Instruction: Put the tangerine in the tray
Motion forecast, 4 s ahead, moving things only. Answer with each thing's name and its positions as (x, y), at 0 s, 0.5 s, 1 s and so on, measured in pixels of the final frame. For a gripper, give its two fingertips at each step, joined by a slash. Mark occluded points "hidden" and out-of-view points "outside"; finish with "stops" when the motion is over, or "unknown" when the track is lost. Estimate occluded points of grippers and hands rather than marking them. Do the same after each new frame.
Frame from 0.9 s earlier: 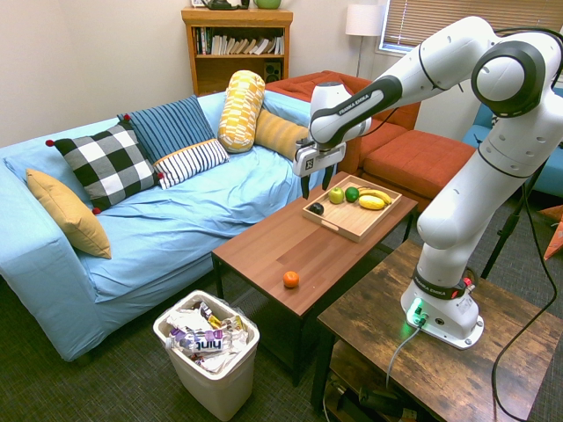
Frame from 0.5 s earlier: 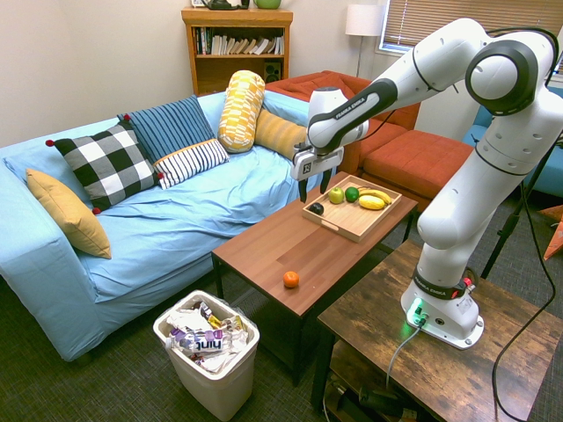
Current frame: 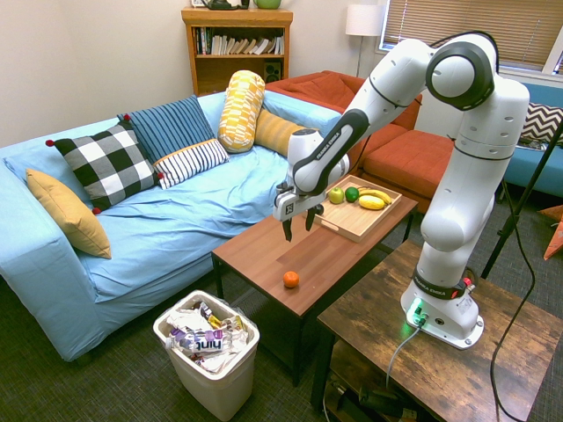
orange tangerine: (291, 280) (291, 280) (291, 280) (291, 279) (295, 272) (318, 224) (340, 201) (351, 206) (353, 211)
robot gripper: (289, 241)/(308, 230) (288, 271)/(306, 259) (285, 285)/(303, 272) (283, 288)/(300, 276) (290, 278)/(301, 270) (312, 228)/(324, 222) (335, 204)/(346, 200) (346, 209)/(357, 205) (347, 215)/(359, 210)

